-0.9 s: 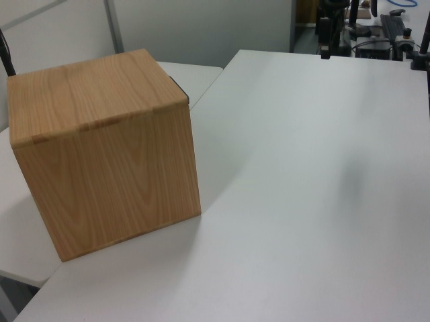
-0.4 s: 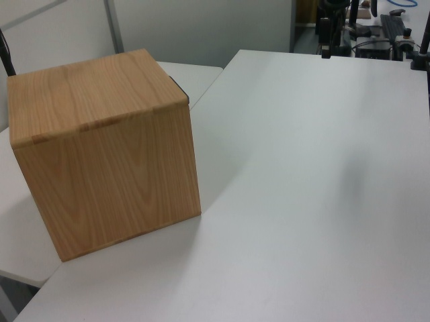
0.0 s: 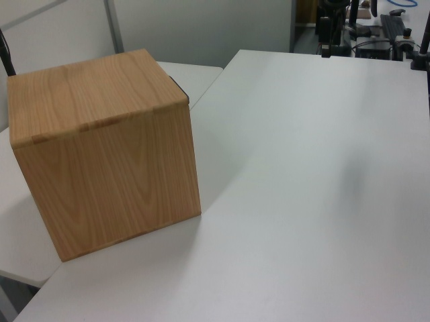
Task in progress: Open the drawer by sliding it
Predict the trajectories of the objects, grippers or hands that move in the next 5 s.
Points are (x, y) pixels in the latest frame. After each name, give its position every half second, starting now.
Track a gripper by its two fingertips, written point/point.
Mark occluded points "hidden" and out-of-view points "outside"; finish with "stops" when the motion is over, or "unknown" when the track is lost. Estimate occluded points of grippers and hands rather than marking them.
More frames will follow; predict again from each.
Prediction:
wooden drawer with black handle: (124, 117) (124, 117) (124, 117) (124, 117) (124, 117) (124, 117) (124, 117) (124, 117) (159, 109) (199, 100) (223, 96)
gripper: (335, 46)/(326, 58) (322, 57)/(306, 67) (265, 82)/(242, 82) (235, 75)/(210, 62) (207, 82)/(181, 66) (189, 92)/(168, 78) (180, 96)/(173, 92) (179, 95)/(174, 93) (209, 88)/(205, 86) (256, 79)/(252, 78) (277, 75)/(273, 74)

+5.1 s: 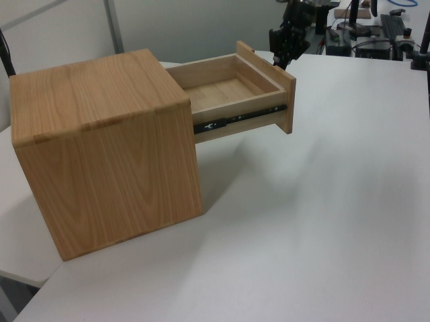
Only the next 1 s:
gripper: (280, 75)/(275, 73) (318, 63)/(301, 64) (337, 43)/(324, 53)

